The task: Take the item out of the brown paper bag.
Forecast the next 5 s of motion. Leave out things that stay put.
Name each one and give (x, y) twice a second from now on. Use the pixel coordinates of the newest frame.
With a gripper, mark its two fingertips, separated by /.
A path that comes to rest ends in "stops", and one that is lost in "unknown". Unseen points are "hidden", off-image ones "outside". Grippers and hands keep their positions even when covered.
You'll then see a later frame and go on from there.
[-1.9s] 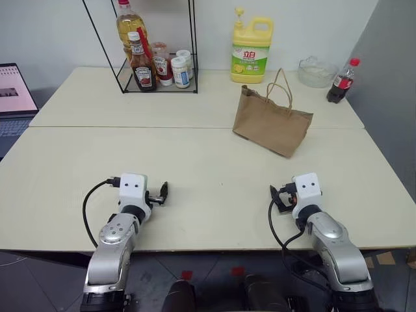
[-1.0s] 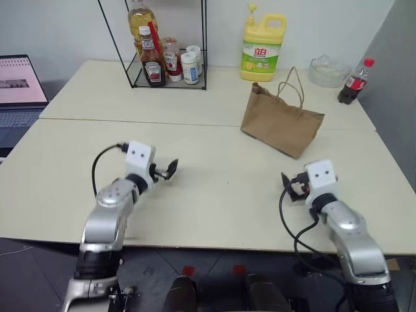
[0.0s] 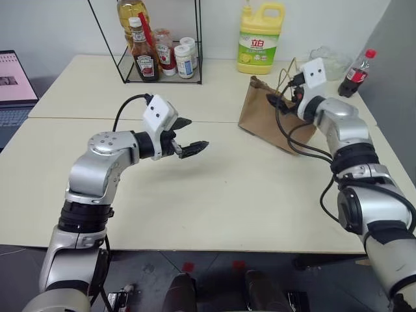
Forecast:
brown paper bag: (277, 115) (277, 115) (277, 115) (255, 109) (199, 117) (171, 126) (176, 123) (179, 125) (181, 129) stops
left gripper: (209, 143)/(192, 122) (205, 141)/(187, 121) (201, 140)/(181, 120) (196, 166)/(176, 148) (181, 181)/(156, 170) (171, 185)/(143, 179) (170, 182)/(141, 176) (173, 178)/(145, 171) (177, 174)/(150, 166) (173, 149)/(149, 137) (169, 120)/(147, 105)
right gripper: (266, 96)/(291, 81) (270, 89)/(284, 80) (273, 82)/(278, 79) (244, 71)/(247, 69) (185, 75)/(187, 72) (152, 84)/(155, 81) (153, 93)/(159, 87) (159, 101)/(169, 88) (164, 110)/(178, 88) (187, 124)/(205, 102) (212, 147)/(232, 129)

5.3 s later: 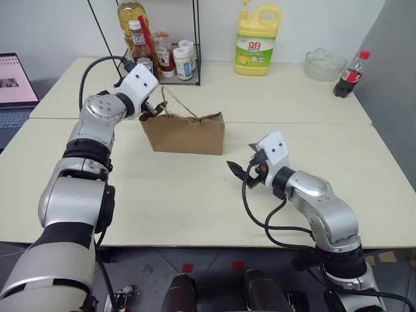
brown paper bag: (183, 131) (182, 152) (180, 158) (178, 161) (177, 161) (177, 160) (178, 157) (178, 153) (179, 148) (182, 148) (184, 148)
left gripper: (166, 103)/(146, 86) (170, 155)/(156, 132) (173, 174)/(161, 171) (176, 183)/(164, 208) (185, 177)/(178, 193) (189, 168)/(188, 165) (188, 155)/(187, 153) (187, 143)/(186, 141) (187, 127)/(185, 125) (187, 114)/(186, 112) (187, 101)/(186, 98)
right gripper: (226, 161)/(248, 145) (228, 161)/(251, 144) (228, 169)/(248, 150) (227, 179)/(244, 158) (225, 185)/(236, 185) (218, 190)/(221, 219) (201, 193)/(204, 213) (185, 196)/(186, 207) (173, 198)/(174, 200) (180, 196)/(182, 203) (186, 194)/(190, 206)

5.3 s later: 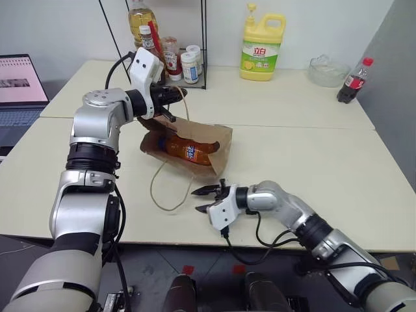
brown paper bag: (186, 148) (183, 150) (184, 144) (186, 140) (185, 140) (187, 142) (189, 146) (190, 146) (191, 144) (194, 144) (194, 141)
orange soda bottle: (188, 150) (185, 151) (185, 147) (187, 142) (186, 142) (186, 144) (185, 150) (186, 150) (187, 145) (194, 147) (233, 69)
right gripper: (190, 193)/(195, 208) (234, 177)/(237, 212) (157, 179)/(172, 151) (153, 160)/(171, 142) (166, 148)/(184, 131) (179, 143)/(193, 129) (184, 162)/(192, 133) (182, 164)/(181, 135) (183, 159)/(184, 132) (191, 161)/(194, 133) (227, 95)/(252, 66)

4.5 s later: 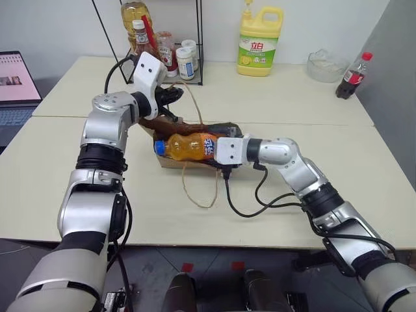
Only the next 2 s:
orange soda bottle: (194, 147) (233, 69) (304, 136) (304, 147) (304, 155)
left gripper: (183, 92)/(181, 90) (185, 92)/(183, 90) (187, 94)/(185, 92) (187, 98)/(180, 92) (187, 102)/(171, 91)
right gripper: (191, 161)/(194, 133) (227, 95)/(252, 66) (299, 150)/(317, 132) (293, 149)/(314, 131) (286, 144)/(310, 127)

